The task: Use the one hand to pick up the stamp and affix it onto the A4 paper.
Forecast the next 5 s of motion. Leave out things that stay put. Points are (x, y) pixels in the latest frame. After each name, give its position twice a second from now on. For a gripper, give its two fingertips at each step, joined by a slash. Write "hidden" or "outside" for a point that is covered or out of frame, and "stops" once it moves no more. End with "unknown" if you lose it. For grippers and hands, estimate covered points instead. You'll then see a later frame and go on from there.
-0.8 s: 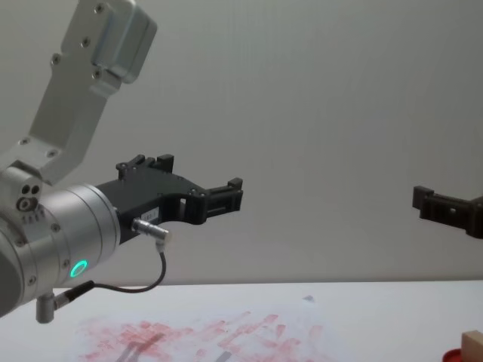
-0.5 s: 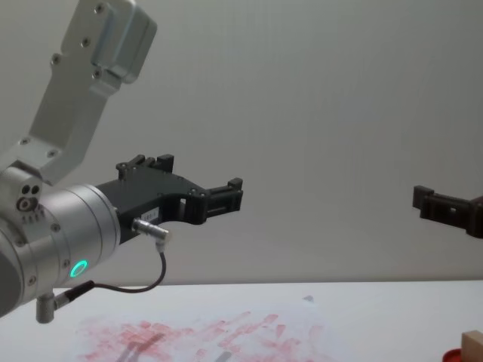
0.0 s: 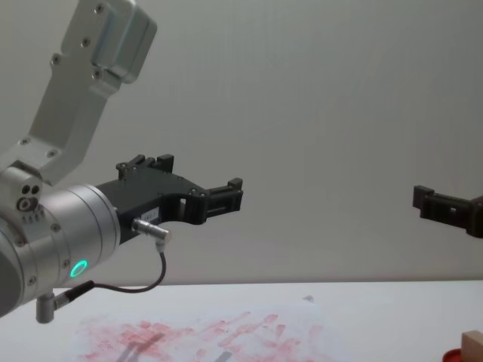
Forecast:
wooden block stamp: (480, 354) (480, 354) (480, 354) (480, 354) (480, 354) (480, 354) (480, 354) (479, 354) (466, 337) (419, 295) (369, 292)
robot's right gripper: (419, 187)/outside (419, 187)/outside (420, 190)/outside (460, 235)/outside outside (468, 331)/outside (450, 345)/outside (455, 344)/outside (460, 334)/(474, 329) (411, 278)/(424, 272) (337, 259)/(348, 253)

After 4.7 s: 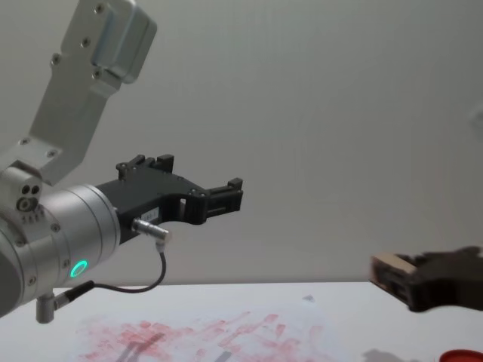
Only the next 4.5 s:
wooden block stamp: (392, 275) (353, 304) (313, 333) (288, 335) (309, 289) (371, 267) (448, 298) (468, 325) (463, 345) (461, 349)
robot's right gripper: (381, 261)/(393, 255) (312, 274)/(323, 267) (283, 329)/(294, 322) (277, 334)/(288, 327) (291, 266)/(303, 260) (371, 239)/(383, 235) (445, 282)/(459, 279) (459, 311)/(472, 307) (451, 332)/(464, 327) (432, 344)/(469, 330)

